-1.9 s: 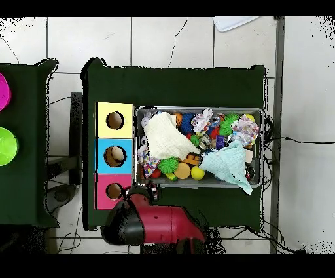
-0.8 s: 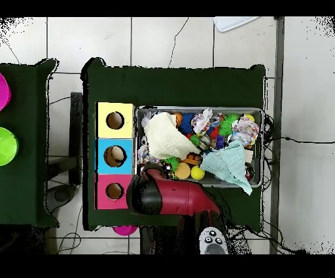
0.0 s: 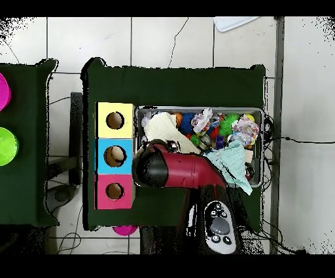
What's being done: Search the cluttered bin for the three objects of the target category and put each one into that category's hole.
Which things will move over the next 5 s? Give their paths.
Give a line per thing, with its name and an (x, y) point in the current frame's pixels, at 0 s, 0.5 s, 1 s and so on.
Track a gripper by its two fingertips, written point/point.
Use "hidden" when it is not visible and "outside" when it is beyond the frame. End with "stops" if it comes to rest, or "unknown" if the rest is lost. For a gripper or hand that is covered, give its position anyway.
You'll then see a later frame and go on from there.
crumpled white patterned paper: (202, 121) (202, 121) (202, 121) (202, 120) hidden hidden (203, 126) (204, 127) (204, 129) stops
gripper: (160, 141)/(171, 141) (172, 131)/(183, 131) (192, 123)/(202, 124) (200, 116)/(210, 118) (192, 119)/(201, 121) (180, 135)/(190, 136) (178, 130)/(188, 131) (178, 129)/(188, 129) (179, 124)/(189, 125) (181, 124)/(190, 125) (182, 127)/(192, 128)

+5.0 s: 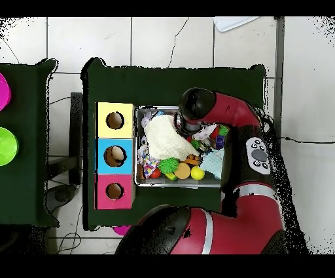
cream cloth: (167, 141) (168, 142) (168, 143) (168, 144) (168, 144) (168, 146) (170, 152) (174, 150) (177, 143) (178, 137) (179, 137)
gripper: (182, 128)/(192, 128) (180, 133)/(190, 134) (178, 140)/(187, 140) (175, 145)/(185, 145) (178, 147)/(180, 147) (177, 150)/(179, 150) (176, 157)/(178, 157) (183, 152)/(185, 152) (191, 133)/(194, 133) (187, 121)/(189, 120) (175, 134)/(177, 134)

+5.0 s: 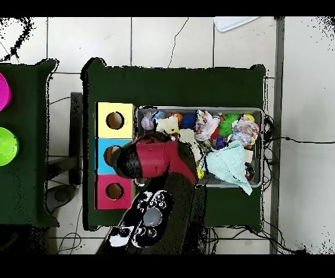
small yellow plush toy: (169, 126) (167, 130) (173, 137) (183, 145) (183, 145) (185, 145) (179, 147) (171, 151) (166, 157) hidden hidden
cream cloth: (179, 137) (174, 142) (171, 140) (167, 136) (167, 137) (167, 137) (167, 138) (167, 139) (167, 140) (167, 142) (167, 143)
gripper: (175, 134)/(177, 134) (169, 132)/(171, 133) (173, 137)/(178, 139) (181, 145)/(191, 149) (194, 150)/(203, 156) (189, 139)/(198, 145) (178, 141)/(186, 147) (169, 149)/(176, 153) (170, 155)/(170, 155) (167, 159)/(167, 159) (155, 168)/(155, 168)

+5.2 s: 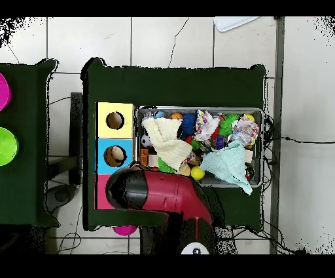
gripper: (152, 172)/(152, 172) (142, 172)/(142, 172) (128, 185)/(128, 185) (114, 201)/(114, 201) (114, 205)/(114, 205) (116, 203)/(116, 203) (116, 202)/(116, 202) (117, 199)/(117, 199) (120, 198)/(120, 198) stops

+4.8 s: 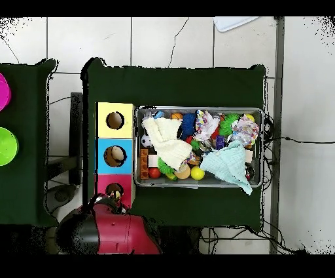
gripper: (120, 197)/(120, 197) (120, 194)/(120, 194) (121, 193)/(121, 193) (117, 190)/(127, 194) (119, 188)/(129, 193) (122, 184)/(132, 189) (141, 167)/(152, 172) (155, 156)/(165, 162) (161, 150)/(172, 155) (174, 143)/(185, 148) (193, 145)/(204, 150)

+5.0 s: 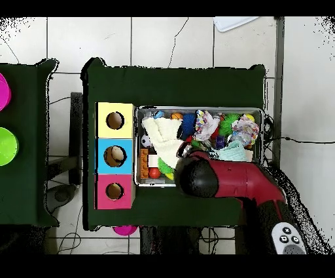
light blue cloth: (228, 164) (228, 164) (228, 164) (228, 164) (228, 164) (228, 164) (226, 163) (220, 162) (214, 162) (207, 162) (197, 162)
purple toy block: (220, 142) (220, 142) (220, 142) (220, 142) (220, 142) (220, 142) (219, 142) (216, 142) (211, 143) (202, 145) (199, 146)
gripper: (193, 145)/(204, 150) (208, 150)/(218, 154) (215, 154)/(226, 157) (224, 155)/(235, 156) (239, 155)/(250, 156) (242, 154)/(252, 154) (237, 151)/(246, 154) (228, 151)/(228, 151) (221, 152)/(221, 152) (210, 154)/(210, 154) (193, 159)/(193, 159)

